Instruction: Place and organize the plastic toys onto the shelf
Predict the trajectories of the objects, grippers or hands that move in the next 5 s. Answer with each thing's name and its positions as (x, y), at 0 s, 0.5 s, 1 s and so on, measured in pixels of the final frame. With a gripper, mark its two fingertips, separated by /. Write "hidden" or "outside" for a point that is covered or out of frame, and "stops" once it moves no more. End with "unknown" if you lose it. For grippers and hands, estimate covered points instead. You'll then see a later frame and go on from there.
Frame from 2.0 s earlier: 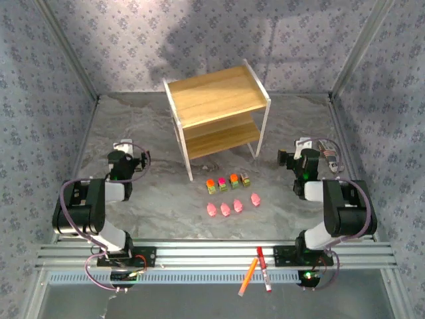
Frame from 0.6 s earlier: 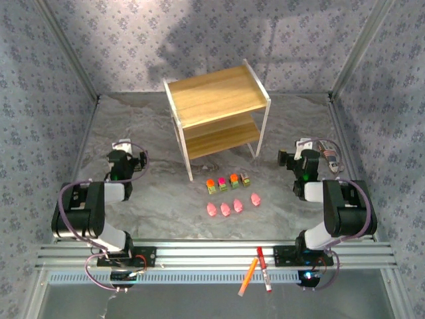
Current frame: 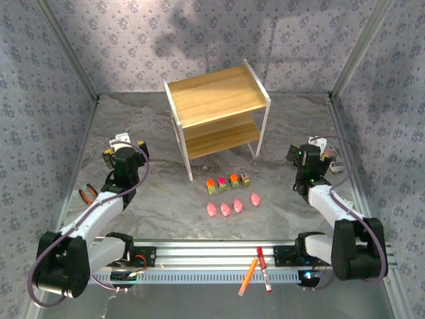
robot's left gripper: (113, 150)/(138, 143) (138, 155)/(164, 153) (155, 172)/(179, 177) (165, 185)/(186, 192) (169, 189)/(190, 197) (170, 189)/(191, 197) stops
robot's right gripper: (298, 147)/(321, 156) (291, 150)/(316, 161) (258, 181)/(286, 178) (255, 198)/(277, 195) (254, 205)/(271, 203) (253, 206)/(267, 204) (250, 205)/(264, 202) (250, 203)/(263, 201) stops

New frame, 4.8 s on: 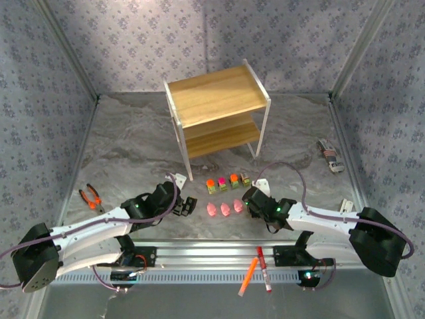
robot's right gripper: (252, 203)/(261, 201) (253, 202)/(260, 202) (254, 201)/(259, 200) (254, 195)/(259, 195) (252, 179)/(257, 179) (251, 162)/(256, 162) (248, 149)/(253, 149) (248, 143)/(253, 143) (248, 140)/(254, 140) (247, 134)/(252, 135) (246, 135)/(251, 135)

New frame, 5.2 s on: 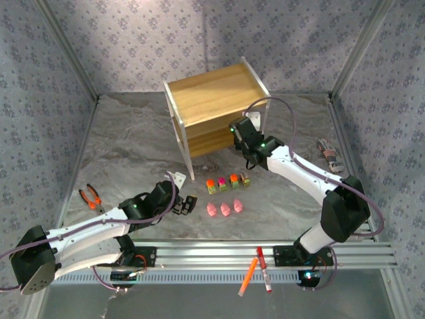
robot's right gripper: (245, 135)/(251, 135) (244, 135)/(250, 135) (244, 134)/(250, 134) (245, 133)/(250, 134) (243, 133)/(251, 134) (241, 133)/(253, 134) (238, 134)/(252, 135) (241, 140)/(256, 141) (243, 144)/(259, 145) (241, 162)/(257, 161) (236, 186)/(252, 183)

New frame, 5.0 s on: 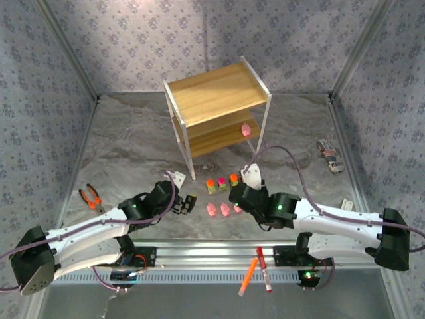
robot's right gripper: (236, 185)/(252, 182) (237, 200)/(250, 197) (233, 208)/(244, 206) (233, 210)/(245, 208) (235, 209)/(247, 208) (236, 208)/(247, 207) (234, 207)/(245, 206) (234, 207)/(244, 206) (235, 207)/(242, 206) (239, 203)/(245, 203) (242, 194)/(248, 194)

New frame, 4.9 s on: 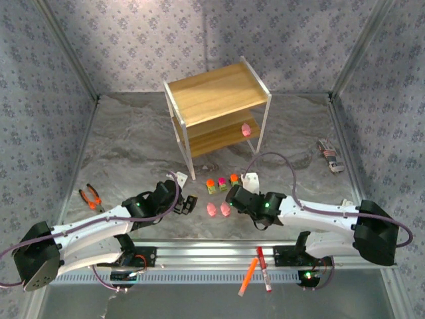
robot's left gripper: (172, 187)/(193, 197) (173, 187)/(193, 197) (181, 187)/(199, 198) (184, 192)/(202, 205) (185, 196)/(202, 208) stops
robot's right gripper: (242, 197)/(248, 196) (243, 176)/(249, 176) (243, 158)/(248, 158) (242, 146)/(247, 146) (240, 136)/(245, 137) (237, 134)/(242, 135) (235, 135)/(241, 135) (234, 134)/(240, 135) stops

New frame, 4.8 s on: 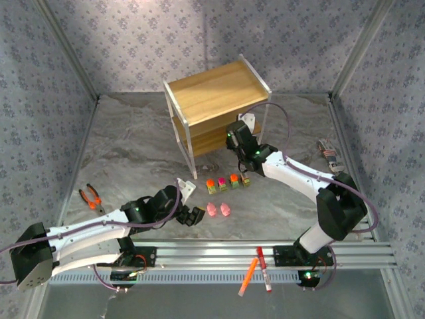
robot's right gripper: (234, 132)/(242, 133) (233, 132)/(243, 133) (233, 132)/(243, 133) (236, 137)/(247, 138) (241, 151)/(252, 151) (239, 179)/(250, 177) (232, 198)/(244, 196) (224, 210)/(235, 207) (222, 211)/(233, 209) stops

